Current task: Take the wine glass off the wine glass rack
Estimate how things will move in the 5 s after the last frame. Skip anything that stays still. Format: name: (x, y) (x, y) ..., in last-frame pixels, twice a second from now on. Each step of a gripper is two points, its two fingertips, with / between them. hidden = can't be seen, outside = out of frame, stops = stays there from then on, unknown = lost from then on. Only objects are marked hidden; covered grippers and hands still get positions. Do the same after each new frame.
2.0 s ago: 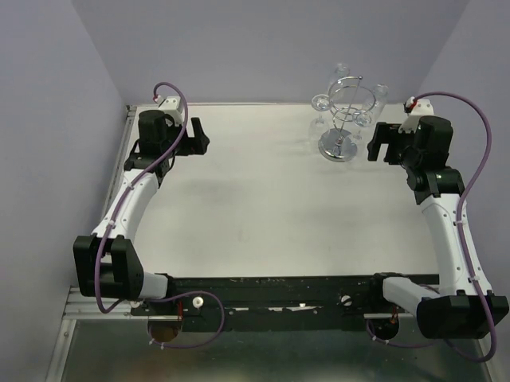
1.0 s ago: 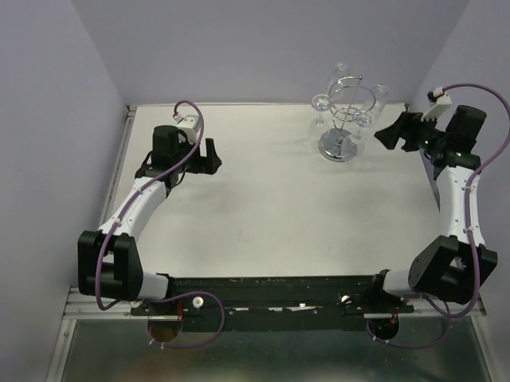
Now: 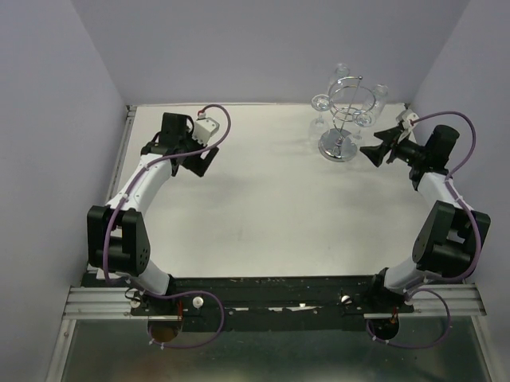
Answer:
robot's left gripper: (188, 153)/(207, 167) (187, 154)/(207, 170) (190, 155)/(209, 171) (191, 153)/(209, 171) (192, 150)/(209, 168) (193, 150)/(210, 168) (193, 152)/(210, 171) (193, 152)/(210, 172) (192, 156)/(208, 176) stops
robot's right gripper: (361, 148)/(374, 134) (361, 141)/(373, 129) (363, 133)/(372, 122) (360, 131)/(366, 123) (358, 130)/(362, 124) (358, 129)/(360, 126) (358, 130)/(359, 129) (359, 129)/(360, 128) (361, 124)/(362, 123) (363, 123)/(364, 122) (364, 127)/(365, 126)

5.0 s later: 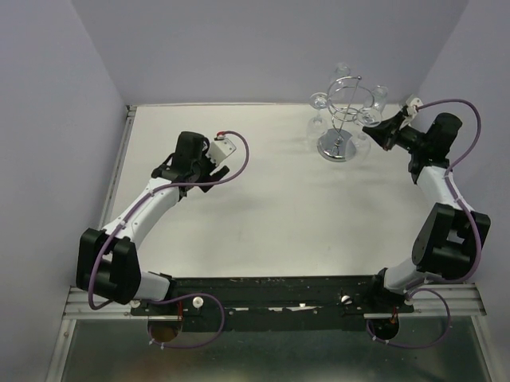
clear wine glass: (362, 140) (347, 147) (311, 161) (290, 191) (284, 194) (279, 191) (278, 191) (279, 192) (273, 192) (270, 196) (281, 202)
robot's left gripper: (193, 158)/(210, 178) (205, 145)/(221, 169) (235, 139)/(245, 167) (260, 143)/(264, 161) (266, 152)/(267, 167) (269, 159)/(269, 160) (270, 155)/(271, 161) (270, 159)/(270, 159) (255, 164)/(255, 164) (245, 180)/(245, 180) (256, 193)/(256, 193)
robot's right gripper: (364, 127)/(365, 126) (349, 137)/(350, 136) (309, 152)/(309, 152) (282, 177)/(283, 177) (279, 173)/(279, 173) (277, 173)/(277, 172) (276, 173)/(276, 172) (273, 175)/(278, 169) (280, 171)/(288, 161) (307, 165)/(319, 139) (314, 192)/(321, 163)

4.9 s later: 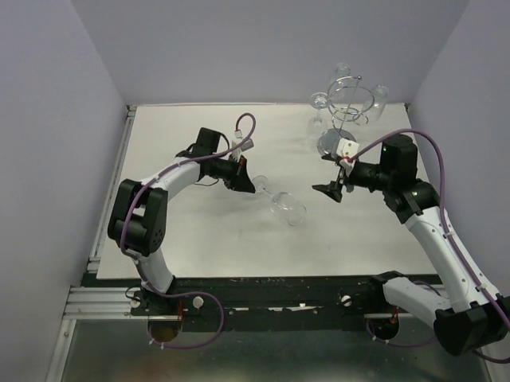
clear wine glass: (281, 202) (279, 199) (280, 193) (278, 191) (280, 191) (279, 191) (275, 189) (269, 185) stops
robot's left gripper: (255, 190)/(255, 190) (257, 196)/(257, 196) (260, 193)/(260, 193) (261, 191)/(261, 191) (259, 193)/(260, 192) (252, 195)/(259, 195) (238, 177)/(250, 187) (234, 171)/(247, 190) (242, 170)/(253, 191) (254, 171)/(263, 195) (263, 165)/(272, 189)
robot's right gripper: (313, 186)/(322, 158) (314, 214)/(315, 185) (300, 213)/(297, 183) (288, 204)/(287, 175) (283, 197)/(283, 172) (278, 192)/(281, 171) (274, 191)/(278, 172) (267, 184)/(272, 167) (267, 188)/(274, 167) (279, 173)/(290, 149) (304, 171)/(319, 153)

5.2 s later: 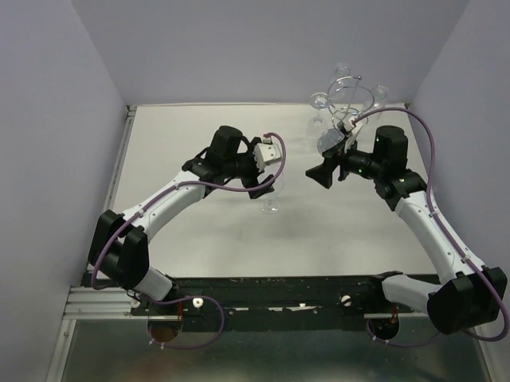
clear wine glass: (271, 187) (273, 184) (272, 172) (252, 128) (241, 120) stops
robot's left gripper: (266, 165)/(274, 189) (274, 165)/(280, 184) (275, 158)/(281, 174) (246, 105)/(256, 118) (237, 103)/(248, 114) (233, 99)/(249, 113) (225, 90)/(244, 105) (224, 102)/(245, 118) (263, 108)/(278, 128) (273, 110)/(285, 131) (266, 119)/(279, 138)
robot's right gripper: (306, 172)/(322, 154) (309, 174)/(324, 158) (311, 176)/(327, 161) (318, 174)/(335, 159) (323, 173)/(341, 159) (322, 173)/(340, 160) (342, 123)/(365, 112) (359, 111)/(377, 109) (363, 118)/(379, 116) (361, 118)/(373, 120) (361, 120)/(367, 125)

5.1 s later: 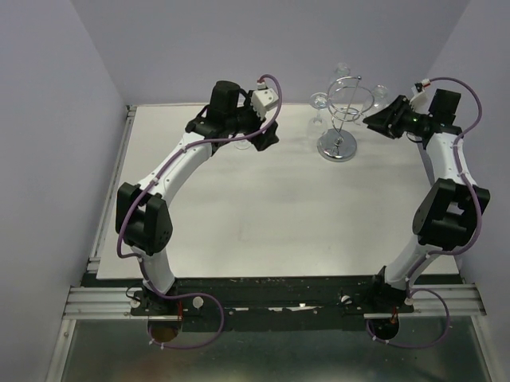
clear wine glass: (317, 123) (317, 123) (316, 124) (316, 126) (315, 132) (313, 141) (310, 150) stops
chrome wine glass rack: (343, 122) (343, 122) (343, 122) (343, 124) (342, 131) (341, 142) (339, 151) stops
clear wine glass: (375, 105) (375, 105) (375, 107) (376, 111) (376, 119) (375, 130) (374, 139) stops
clear wine glass: (339, 84) (339, 84) (339, 84) (340, 86) (341, 92) (340, 101) (339, 110) stops
robot's left gripper: (265, 120)/(278, 139) (266, 125)/(279, 144) (266, 126)/(279, 145) (267, 128)/(279, 147) (267, 128)/(280, 146) (268, 136)/(280, 154) (271, 142)/(283, 160) (280, 140)/(291, 160) (291, 132)/(302, 151) (300, 134)/(307, 149) (308, 136)/(314, 147)
robot's right gripper: (364, 120)/(368, 126) (363, 117)/(364, 121) (361, 122)/(361, 122) (361, 124)/(361, 124) (359, 132)/(359, 132) (357, 144)/(357, 144) (354, 157)/(354, 157) (355, 156)/(356, 162) (369, 150)/(380, 158) (375, 164)/(398, 163) (377, 168)/(401, 167)

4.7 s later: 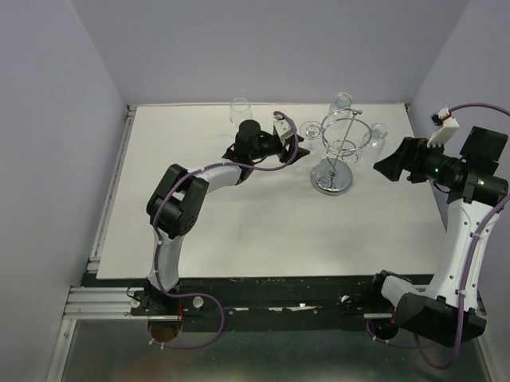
clear wine glass: (309, 154) (309, 154) (308, 154) (306, 156) (305, 155) (302, 153) (290, 150) (257, 154) (212, 162) (218, 203) (223, 211)
robot's left gripper: (303, 138)/(310, 151) (314, 136)/(318, 144) (316, 142)/(316, 142) (314, 143)/(314, 143) (311, 142)/(311, 142) (309, 137)/(309, 137) (300, 138)/(300, 138) (269, 129)/(269, 129) (219, 144)/(219, 144) (218, 192)/(218, 192) (215, 192)/(215, 192)
robot's right gripper: (376, 164)/(399, 163) (377, 170)/(401, 168) (377, 169)/(401, 168) (373, 172)/(395, 172) (372, 173)/(394, 173) (372, 173)/(394, 173) (371, 174)/(392, 173) (376, 146)/(400, 140) (317, 157)/(333, 127) (287, 220)/(287, 188) (265, 236)/(259, 208)

